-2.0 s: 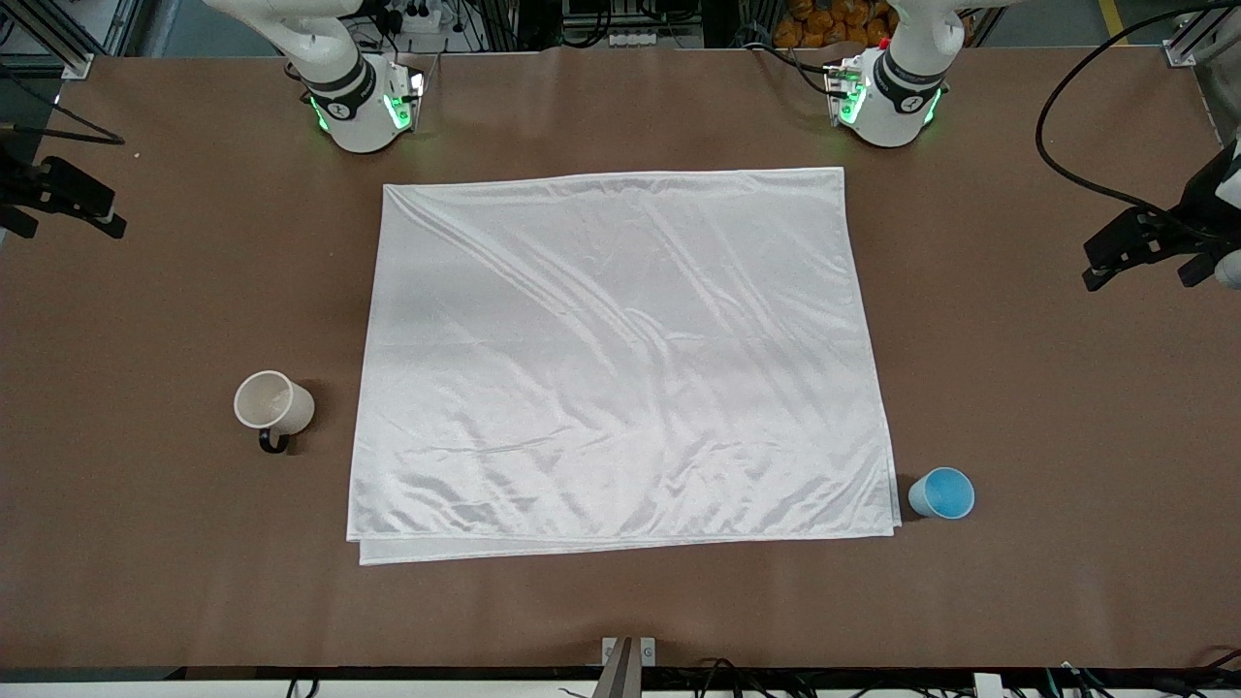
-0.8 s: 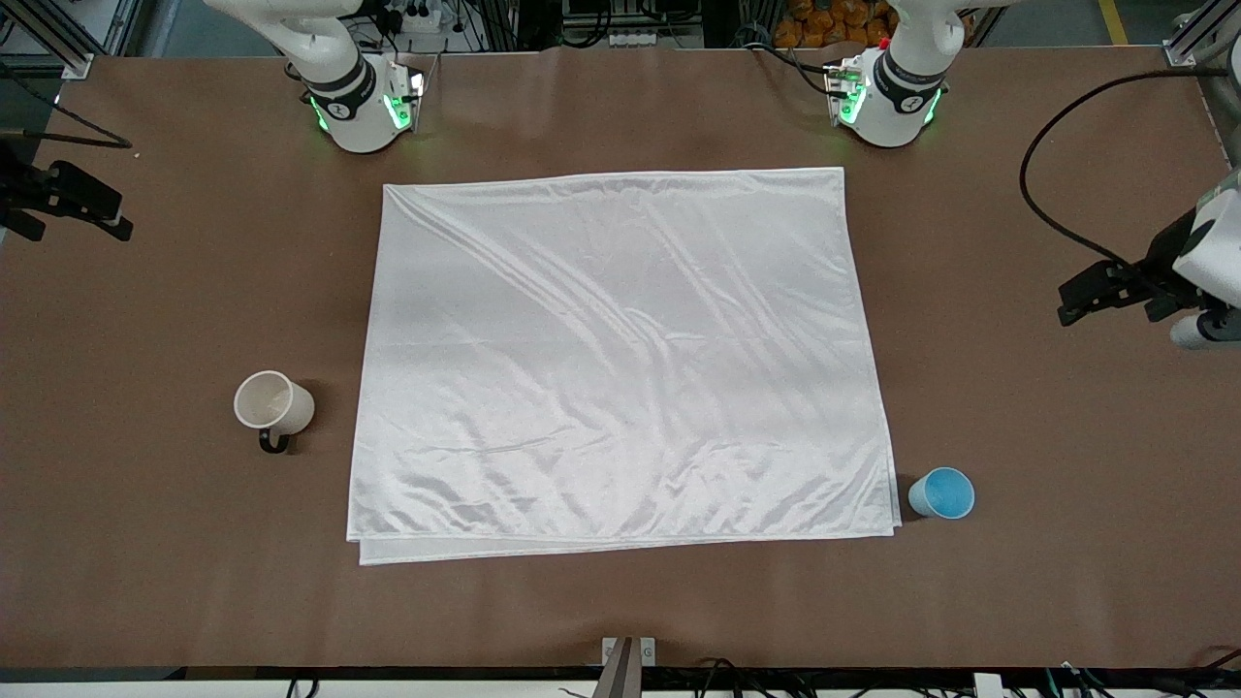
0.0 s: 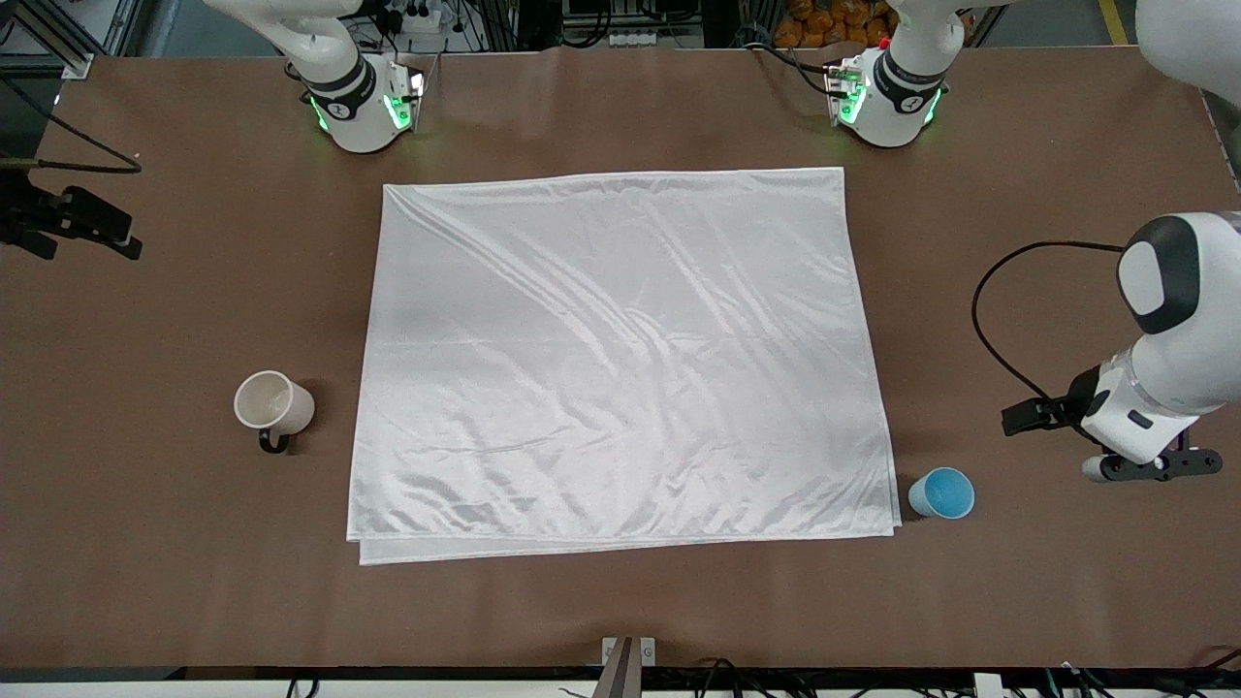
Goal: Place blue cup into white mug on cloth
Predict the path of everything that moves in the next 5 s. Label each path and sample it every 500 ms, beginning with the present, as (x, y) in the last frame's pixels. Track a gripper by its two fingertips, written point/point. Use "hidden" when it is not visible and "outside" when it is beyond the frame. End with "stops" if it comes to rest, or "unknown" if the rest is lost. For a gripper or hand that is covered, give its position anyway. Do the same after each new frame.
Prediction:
robot's left gripper: (1008, 430)/(1071, 425) (962, 473)/(1016, 469) (961, 487)/(1010, 484) (955, 489)/(996, 486) (954, 490)/(990, 488) (954, 490)/(982, 488) (955, 490)/(973, 489) (958, 490)/(963, 490) (959, 492)/(962, 492) (961, 494)/(964, 494) (967, 499)/(969, 499)
robot's right gripper: (59, 253)/(137, 253) (68, 264)/(144, 264) (111, 282)/(182, 283) (162, 324)/(224, 335) (172, 337)/(232, 349) (202, 381)/(258, 389) (220, 406)/(274, 411) (227, 426)/(280, 429) (233, 428)/(284, 431) (253, 428)/(284, 430) (267, 429)/(277, 430)

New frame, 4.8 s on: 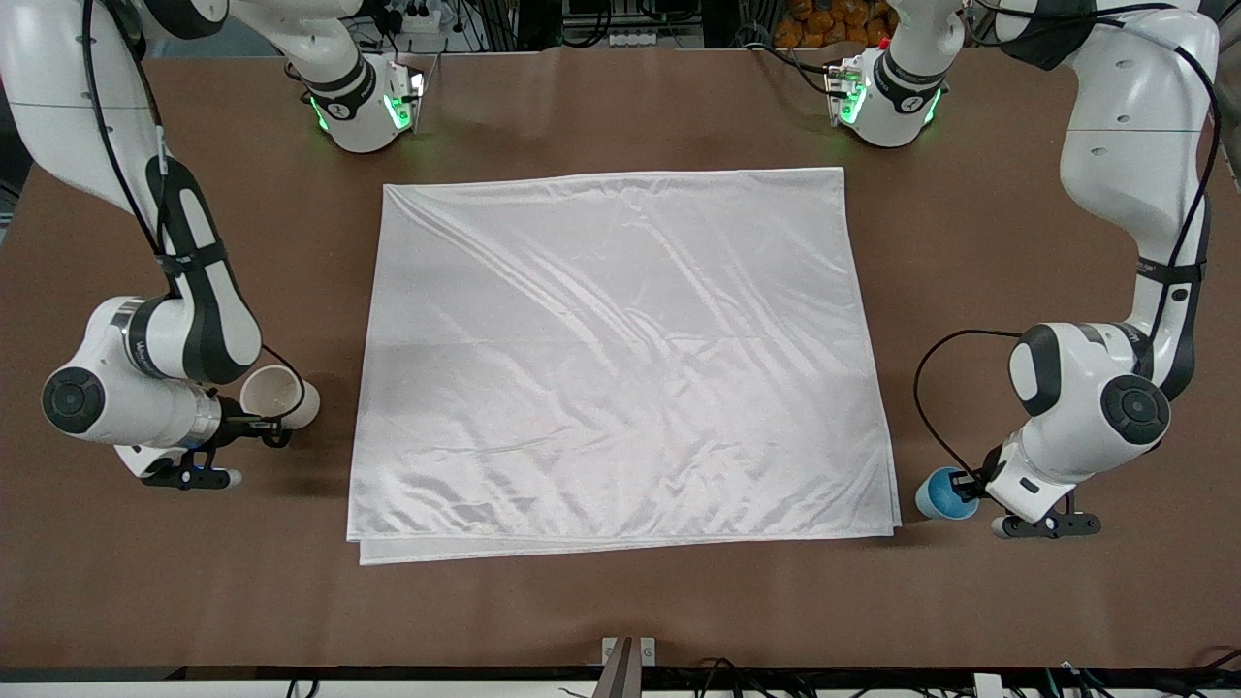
white mug: (279, 399) (279, 399) (336, 392) (393, 385) (449, 378) (508, 366) (550, 357) (587, 343) (592, 345) (596, 346) (603, 347)
blue cup: (948, 494) (956, 502) (946, 500) (937, 497) (927, 494) (922, 494) (915, 493) (911, 493) (903, 492) (894, 491) (884, 485)
robot's left gripper: (964, 497)/(967, 497) (975, 505)/(977, 504) (976, 507)/(978, 507) (960, 503)/(963, 503) (948, 500)/(951, 501) (941, 500)/(944, 500) (936, 499)/(939, 499) (932, 499)/(934, 499) (917, 497)/(919, 497) (905, 495)/(907, 495) (904, 490)/(907, 490)
robot's right gripper: (266, 429)/(276, 430) (267, 430)/(277, 430) (284, 430)/(294, 430) (341, 428)/(352, 429) (438, 410)/(448, 412) (493, 399)/(504, 401) (532, 388)/(542, 390) (567, 374)/(577, 377) (583, 372)/(593, 375) (568, 370)/(602, 380) (521, 401)/(569, 418)

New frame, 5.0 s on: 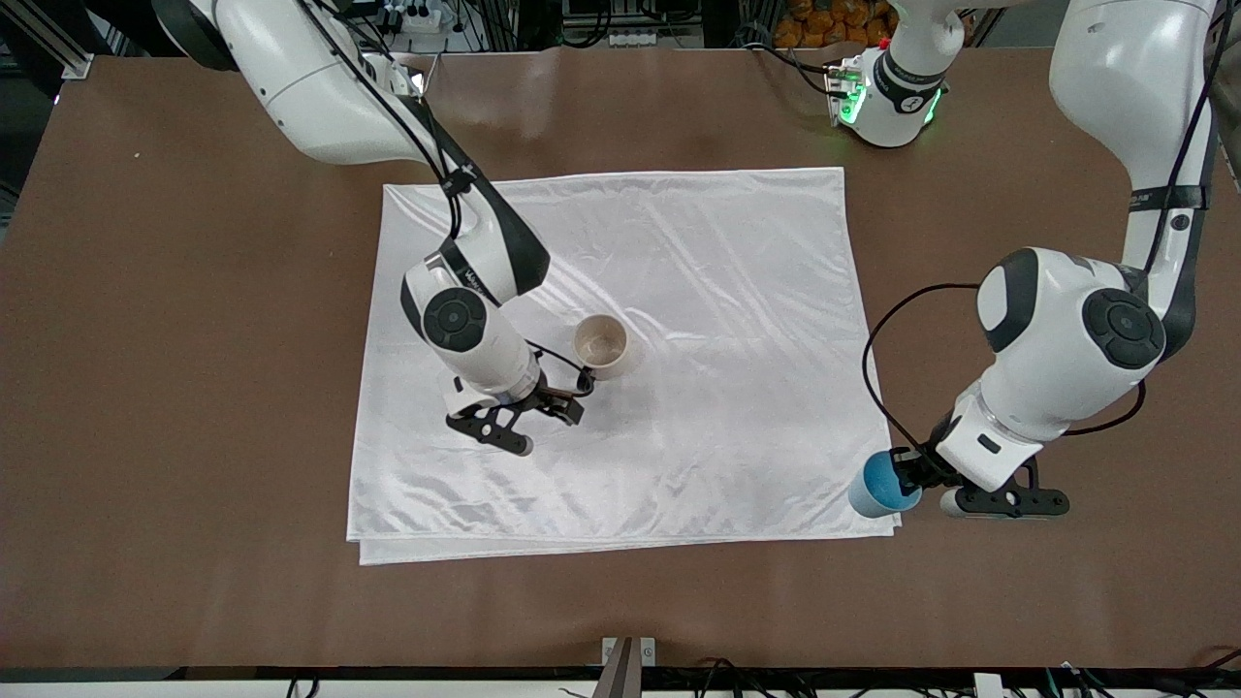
blue cup: (884, 485) (878, 481) (855, 473) (850, 473) (802, 457) (732, 420) (680, 381) (640, 346) (600, 311) (601, 325) (601, 331)
robot's left gripper: (904, 490)/(907, 490) (904, 486)/(907, 486) (874, 479)/(877, 479) (874, 479)/(877, 479) (836, 468)/(838, 468) (750, 427)/(752, 427) (679, 367)/(681, 367) (630, 319)/(633, 319) (623, 314)/(625, 314) (623, 320)/(625, 320) (621, 326)/(624, 326)
robot's right gripper: (520, 401)/(568, 419) (435, 426)/(485, 437) (370, 436)/(422, 442) (334, 430)/(387, 436) (323, 411)/(377, 416) (311, 382)/(368, 385) (299, 357)/(358, 358) (284, 339)/(345, 339) (258, 316)/(321, 314) (224, 298)/(292, 296) (185, 272)/(258, 271)

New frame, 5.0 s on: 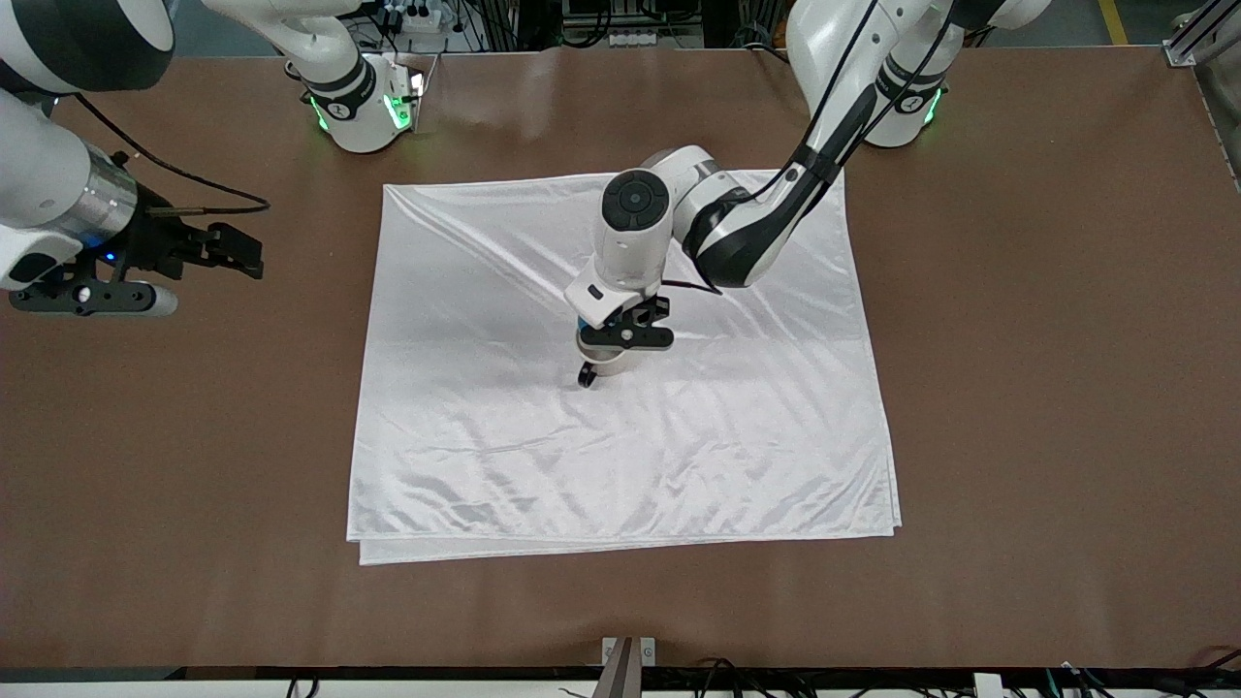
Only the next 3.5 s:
robot's left gripper: (621, 326)/(624, 326) (612, 337)/(636, 337) (644, 372)/(709, 366) (847, 400)/(914, 376) (999, 373)/(1077, 355) (1042, 344)/(1120, 327) (1059, 318)/(1136, 304) (1053, 296)/(1133, 291)
robot's right gripper: (184, 271)/(258, 271) (116, 268)/(192, 273) (77, 266)/(153, 272) (82, 268)/(160, 270) (64, 269)/(142, 267) stops

